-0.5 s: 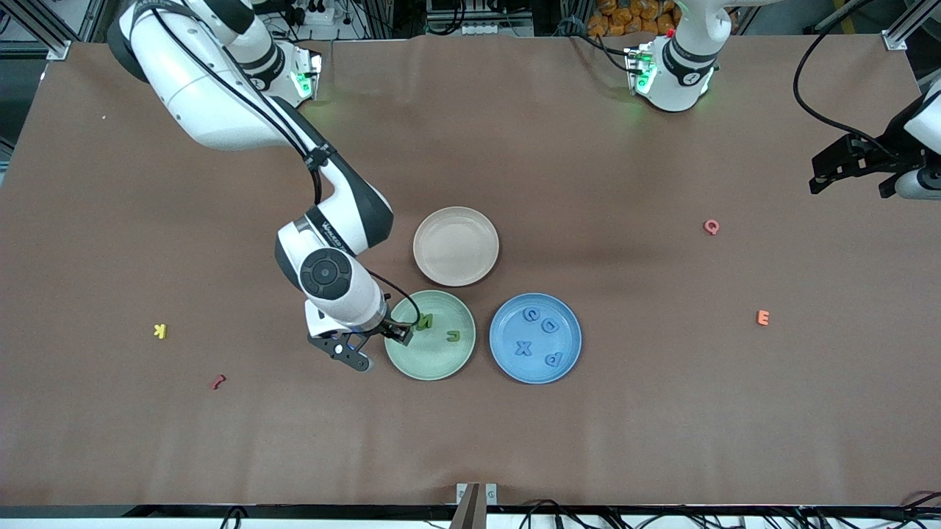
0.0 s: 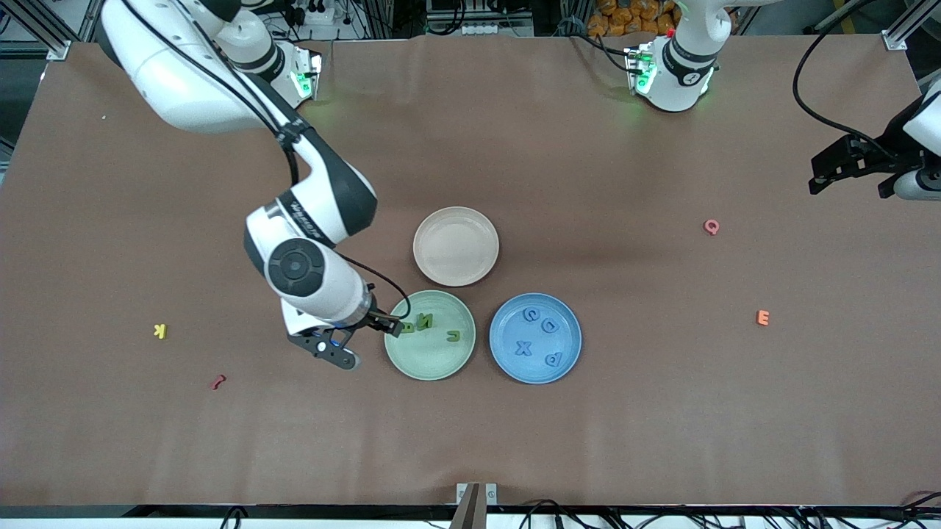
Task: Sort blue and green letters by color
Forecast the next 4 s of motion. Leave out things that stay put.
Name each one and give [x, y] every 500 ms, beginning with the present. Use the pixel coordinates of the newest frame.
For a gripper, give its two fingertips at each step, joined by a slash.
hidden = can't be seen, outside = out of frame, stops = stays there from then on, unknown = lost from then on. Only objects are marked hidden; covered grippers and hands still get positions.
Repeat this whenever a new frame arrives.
robot's right gripper: [359, 312]/[392, 328] [305, 303]/[343, 318] [274, 298]/[320, 313] [213, 294]/[267, 293] [128, 296]/[187, 285] [88, 272]/[152, 261] [106, 249]/[166, 244] [110, 240]/[169, 236] [108, 236]/[167, 231]

